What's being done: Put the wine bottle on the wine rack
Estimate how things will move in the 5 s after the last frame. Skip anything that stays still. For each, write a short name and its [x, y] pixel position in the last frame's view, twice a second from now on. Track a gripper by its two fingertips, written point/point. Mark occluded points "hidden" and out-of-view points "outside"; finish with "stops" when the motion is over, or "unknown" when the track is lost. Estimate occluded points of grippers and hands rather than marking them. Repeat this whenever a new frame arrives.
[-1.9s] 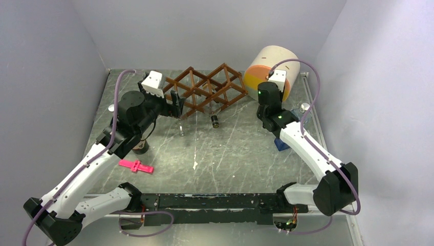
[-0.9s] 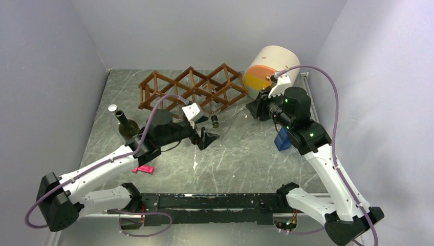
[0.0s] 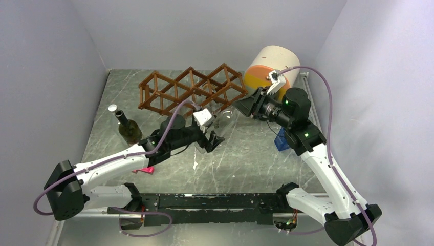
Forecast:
clear glass bottle: [226, 122] [220, 123] [214, 124] [220, 130] [223, 128] [223, 125] [223, 125] [229, 114] [232, 113] [223, 117] [213, 115]
robot's left gripper: [214, 124]/[224, 139] [213, 126]/[221, 138] [207, 119]/[211, 134] [211, 114]/[209, 126] [218, 112]/[214, 124] [217, 112]/[213, 124] [215, 113]/[211, 125] [213, 102]/[212, 123] [196, 93]/[210, 115] [181, 85]/[203, 97] [177, 87]/[199, 95]
robot's right gripper: [233, 102]/[237, 102] [234, 102]/[238, 102] [238, 103]/[253, 99] [233, 113]/[247, 106] [220, 132]/[232, 122] [219, 137]/[228, 129] [218, 137]/[226, 131] [225, 129]/[235, 124] [234, 124]/[246, 121] [219, 133]/[229, 129] [205, 126]/[216, 124]

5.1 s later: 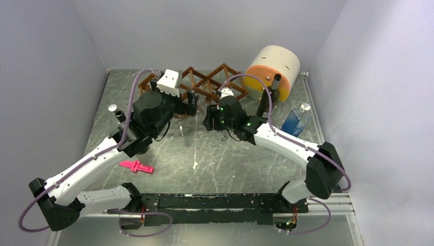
clear glass bottle: [210, 114] [204, 109] [198, 102] stops
robot's left gripper: [175, 88]/[198, 95] [174, 95]/[196, 102] [172, 94]/[194, 101] [172, 94]/[194, 101] [172, 95]/[194, 102] [172, 95]/[194, 102] [173, 96]/[194, 103] [181, 97]/[200, 109] [183, 99]/[202, 110] stops
robot's right gripper: [205, 123]/[215, 121] [198, 115]/[209, 115] [191, 103]/[201, 105] [189, 101]/[200, 102] [186, 100]/[200, 102] [195, 93]/[212, 95] [222, 92]/[240, 94] [269, 84]/[289, 91] [269, 81]/[287, 87] [272, 83]/[281, 85] [272, 84]/[278, 85]

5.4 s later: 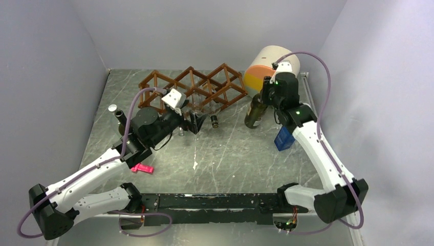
dark green wine bottle: [258, 107] [246, 125] [234, 137] [225, 136] [222, 136] [218, 131] [229, 123] [229, 108] stops
robot's left gripper: [190, 101]/[207, 114] [214, 121]/[226, 138] [218, 130]/[228, 148] [221, 134]/[229, 152] [224, 136]/[230, 151] [220, 128]/[224, 145] [230, 108]/[224, 122] [235, 94]/[227, 106] stops
robot's right gripper: [262, 91]/[268, 91] [251, 112]/[257, 111] [242, 120]/[247, 119] [236, 118]/[240, 116] [237, 119]/[240, 117] [239, 116]/[254, 109] [242, 119]/[257, 111] [246, 124]/[260, 118] [242, 126]/[253, 122] [237, 129]/[246, 125] [232, 132]/[238, 129]

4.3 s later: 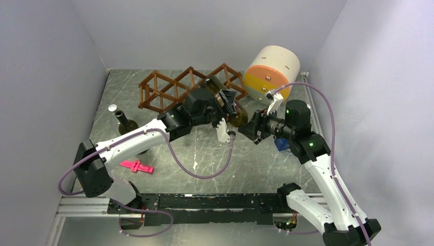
dark green wine bottle: [229, 107] [228, 106] [227, 105] [232, 102] [234, 107] [235, 113] [239, 119] [237, 116] [233, 109] [228, 99] [226, 91]
robot's left gripper: [237, 95]/[228, 106] [237, 94]/[228, 106] [236, 95]/[226, 106] [233, 91]/[228, 107] [208, 78]/[219, 100] [185, 111]/[204, 122] [179, 117]/[199, 126] [177, 116]/[197, 125] [177, 105]/[198, 115] [176, 109]/[196, 120] [176, 110]/[196, 121]
robot's right gripper: [239, 129]/[248, 125] [234, 131]/[242, 127] [232, 132]/[237, 130] [238, 129]/[243, 127] [242, 125]/[248, 124] [240, 139]/[246, 137] [245, 142]/[251, 141] [243, 140]/[249, 138] [239, 132]/[244, 131] [229, 118]/[235, 118] [225, 112]/[231, 112]

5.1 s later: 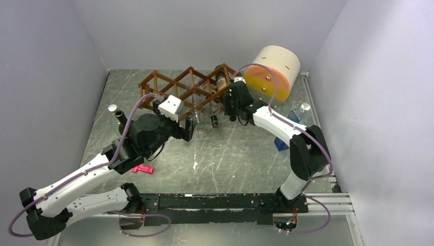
blue square bottle: [292, 128] [292, 128] [292, 128] [292, 128] [292, 128] [291, 128] [289, 127] [276, 125] [258, 124] [249, 131] [244, 138]
robot's left gripper: [176, 110]/[196, 121] [177, 111]/[197, 122] [177, 112]/[197, 123] [179, 112]/[197, 126] [180, 112]/[198, 126] [180, 113]/[198, 126] [180, 113]/[198, 126] [180, 113]/[199, 126] [182, 113]/[200, 127] [196, 119]/[212, 133] [220, 133]/[232, 148]
robot's right gripper: [225, 110]/[231, 109] [222, 106]/[235, 105] [229, 92]/[244, 92] [278, 84]/[297, 91] [296, 97]/[317, 110] [296, 107]/[315, 120] [291, 111]/[306, 120] [274, 111]/[288, 114] [256, 113]/[269, 111] [250, 119]/[262, 116] [246, 126]/[258, 121]

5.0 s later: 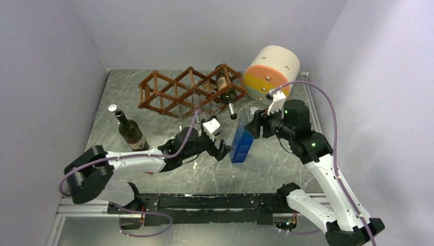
blue square bottle: [243, 138] [241, 140] [237, 141] [233, 138] [230, 134] [225, 121] [221, 112] [221, 108] [224, 104] [230, 102] [243, 97]
robot's left gripper: [221, 133]/[233, 148] [233, 134]/[243, 150] [237, 138]/[244, 152] [234, 135]/[240, 148] [231, 124]/[234, 139] [226, 103]/[225, 117] [226, 103]/[222, 114] [228, 100]/[223, 111] [229, 96]/[224, 107] [229, 87]/[226, 107] [220, 79]/[228, 103]
robot's right gripper: [246, 126]/[257, 122] [243, 128]/[253, 123] [241, 129]/[251, 123] [239, 125]/[252, 117] [248, 109]/[261, 97] [243, 112]/[257, 102] [238, 120]/[252, 112] [234, 124]/[247, 116] [233, 124]/[243, 118] [238, 122]/[249, 117] [245, 116]/[257, 114]

